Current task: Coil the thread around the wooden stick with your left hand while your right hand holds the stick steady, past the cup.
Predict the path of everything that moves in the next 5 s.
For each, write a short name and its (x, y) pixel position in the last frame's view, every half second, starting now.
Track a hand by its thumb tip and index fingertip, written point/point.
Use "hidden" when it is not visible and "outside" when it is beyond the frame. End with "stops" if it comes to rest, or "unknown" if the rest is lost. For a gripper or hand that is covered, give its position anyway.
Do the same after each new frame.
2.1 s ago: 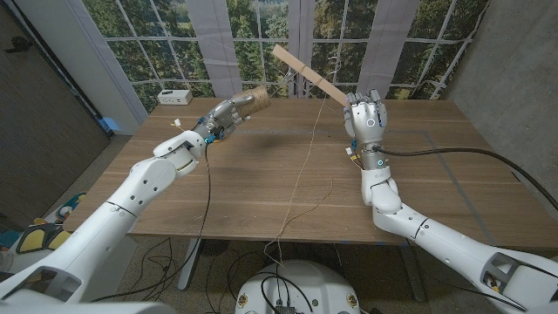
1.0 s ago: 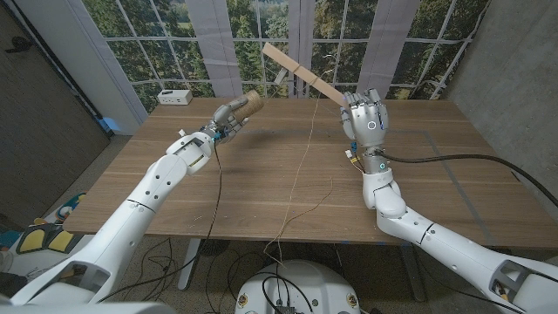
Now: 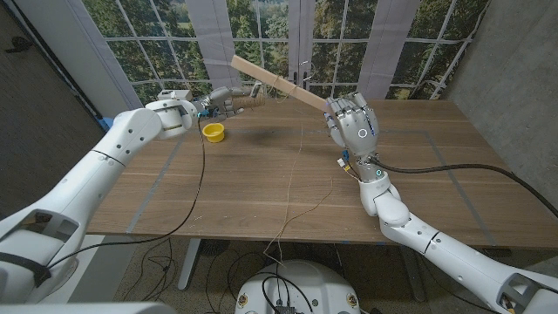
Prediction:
spool of brown twine: (247, 98) (252, 81) (258, 65) (263, 48) (269, 47) (276, 46) (277, 52) (274, 62) (267, 68) (257, 75) (251, 83)
wooden stick hanger with metal clips: (287, 90) (285, 96) (282, 102) (280, 108) (282, 107) (284, 106) (293, 100) (306, 92) (315, 84) (324, 77) (330, 72)
left robot hand: (249, 92)/(242, 89) (255, 75)/(247, 71) (261, 59)/(251, 53) (267, 43)/(255, 36) (273, 42)/(260, 35) (278, 42)/(264, 34) (280, 49)/(265, 40) (276, 61)/(262, 49) (268, 68)/(256, 57) (260, 74)/(247, 64) (254, 81)/(242, 74)
right robot hand: (328, 115)/(330, 100) (325, 119)/(327, 105) (322, 123)/(323, 109) (319, 127)/(320, 113) (319, 125)/(320, 112) (318, 123)/(319, 110) (323, 119)/(325, 106) (332, 114)/(336, 100) (341, 111)/(347, 96) (350, 107)/(356, 92) (355, 105)/(363, 90)

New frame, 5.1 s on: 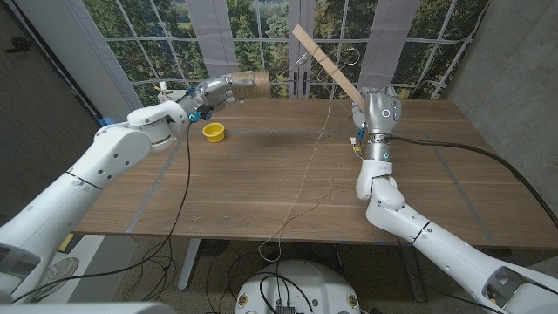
spool of brown twine: (250, 85) (248, 93) (247, 97) (247, 102) (246, 108) (244, 114) (240, 122) (241, 128) (245, 135) (248, 141) (250, 148)
wooden stick hanger with metal clips: (330, 72) (332, 70) (329, 77) (326, 93) (322, 108) (320, 123) (321, 135) (321, 142) (319, 145) (317, 146) (315, 149)
left robot hand: (253, 83)/(242, 76) (251, 90)/(240, 85) (251, 96)/(241, 89) (251, 103)/(243, 93) (251, 109)/(245, 97) (249, 117)/(246, 103) (243, 126)/(244, 110) (243, 134)/(245, 117) (246, 140)/(249, 123) (250, 147)/(252, 129) (255, 147)/(254, 130)
right robot hand: (356, 105)/(364, 90) (357, 103)/(365, 88) (355, 107)/(361, 92) (352, 117)/(357, 103) (349, 127)/(353, 114) (347, 137)/(350, 124) (346, 146)/(348, 133) (345, 153)/(348, 139) (344, 153)/(347, 140) (343, 151)/(347, 139) (339, 150)/(343, 137)

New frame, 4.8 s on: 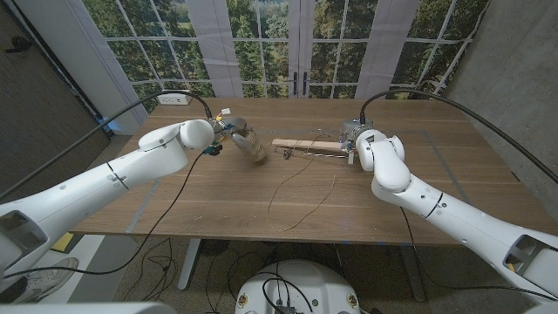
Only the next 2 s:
left robot hand: (253, 152)/(254, 133) (257, 139)/(256, 124) (255, 124)/(252, 110) (249, 106)/(245, 92) (243, 88)/(239, 74)
right robot hand: (342, 150)/(346, 139) (335, 149)/(339, 134) (330, 142)/(335, 126) (327, 130)/(334, 116) (323, 119)/(332, 106)

